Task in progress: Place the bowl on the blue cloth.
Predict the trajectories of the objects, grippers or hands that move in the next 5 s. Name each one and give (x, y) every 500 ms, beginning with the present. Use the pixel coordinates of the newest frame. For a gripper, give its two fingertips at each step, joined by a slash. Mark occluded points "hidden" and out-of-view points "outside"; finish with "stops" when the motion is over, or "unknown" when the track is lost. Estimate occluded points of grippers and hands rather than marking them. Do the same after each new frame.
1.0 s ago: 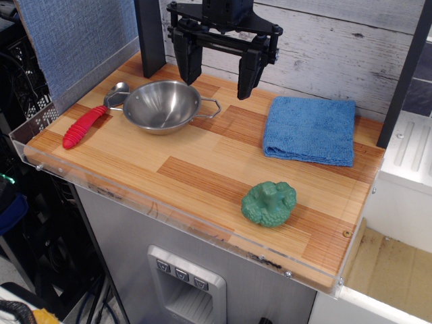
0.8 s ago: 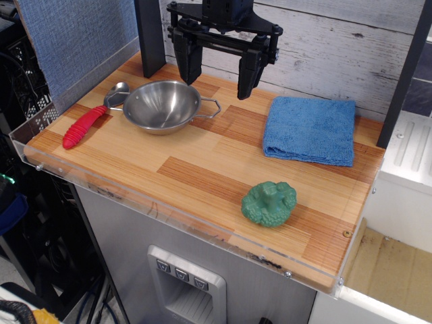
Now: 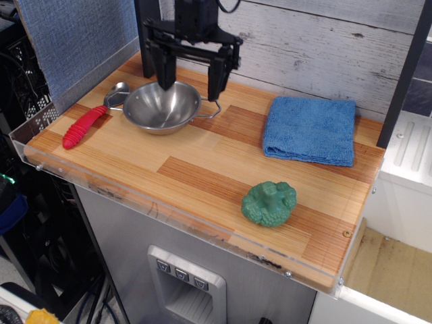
steel bowl with handles: (162, 107) (162, 107) (163, 109) (165, 113) (159, 112) (183, 85) (230, 52) (269, 80) (276, 110) (296, 115) (308, 122)
black robot gripper: (165, 90)/(212, 101) (175, 116)/(217, 129) (173, 131)/(212, 148) (177, 134)/(200, 146) (178, 125)/(189, 132) (205, 88)/(216, 93) (259, 53)/(271, 58) (298, 85)/(311, 89) (302, 119)/(314, 124) (322, 126)/(334, 131) (333, 136)/(350, 144)

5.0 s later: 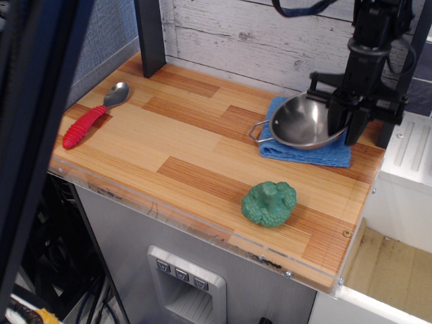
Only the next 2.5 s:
steel bowl with handles: (308, 122) (314, 122) (318, 122) stops
black robot gripper: (333, 136)/(350, 144) (315, 85)/(357, 92) (294, 31)/(354, 37) (252, 18)/(312, 29) (240, 21)/(298, 34) (240, 21)/(298, 34)

